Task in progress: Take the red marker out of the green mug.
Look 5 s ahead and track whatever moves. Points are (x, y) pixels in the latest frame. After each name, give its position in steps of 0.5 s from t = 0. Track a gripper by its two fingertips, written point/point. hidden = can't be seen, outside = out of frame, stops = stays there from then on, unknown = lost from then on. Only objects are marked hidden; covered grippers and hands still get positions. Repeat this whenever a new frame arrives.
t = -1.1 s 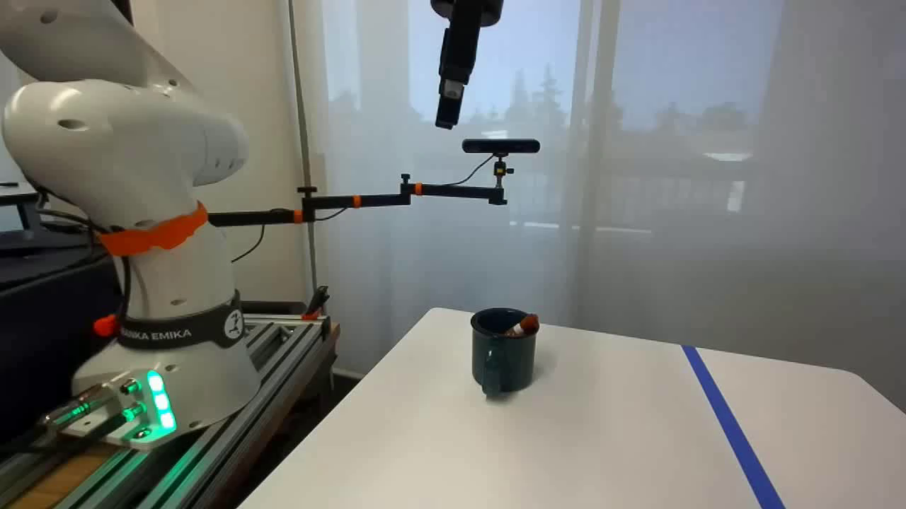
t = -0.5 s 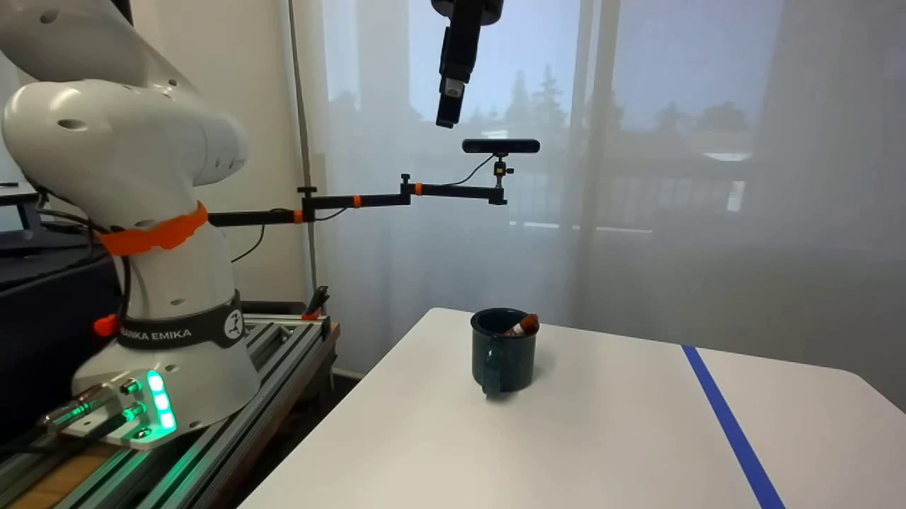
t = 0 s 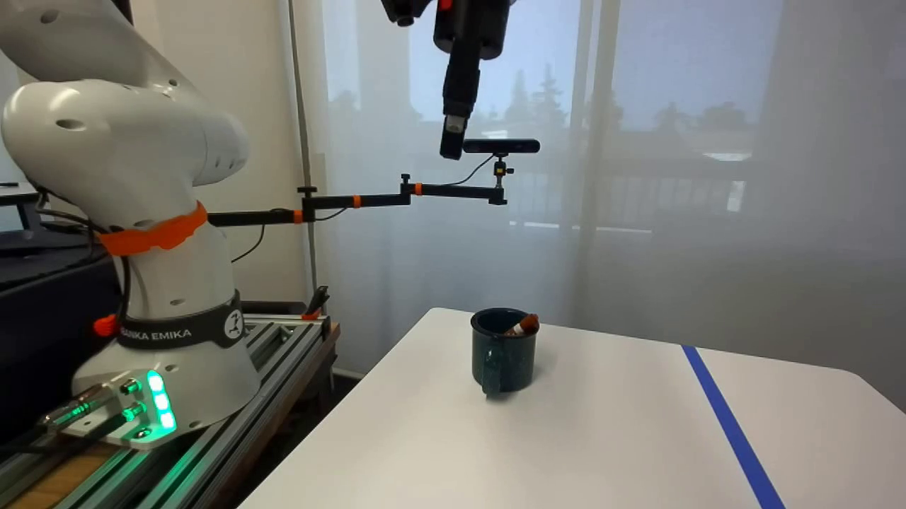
gripper: (451, 158)/(451, 161) (465, 230)/(471, 224) (493, 241)/(496, 233) (510, 275)/(511, 262) (515, 301)/(512, 285) (511, 311)/(510, 301) (510, 318)/(510, 314) (508, 330)/(507, 322) (518, 337)/(516, 329) (527, 341)/(526, 337) (530, 331)/(528, 328)

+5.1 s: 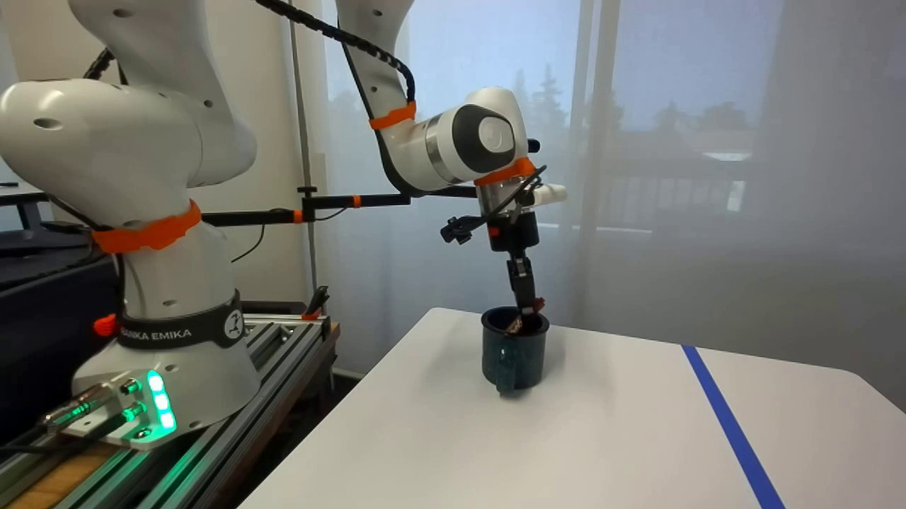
red marker: (515, 328) (531, 289) (552, 257) (545, 308) (560, 351) (580, 393) (608, 408) (626, 442) (634, 465) hidden hidden
gripper: (530, 328)/(529, 325) (545, 289)/(545, 287) (570, 257)/(570, 257) (567, 304)/(568, 303) (567, 377)/(566, 373) (598, 401)/(595, 396) (630, 413)/(626, 407) (646, 416)/(633, 398) (662, 357)/(644, 342) (614, 263)/(612, 264) (524, 239)/(534, 227)

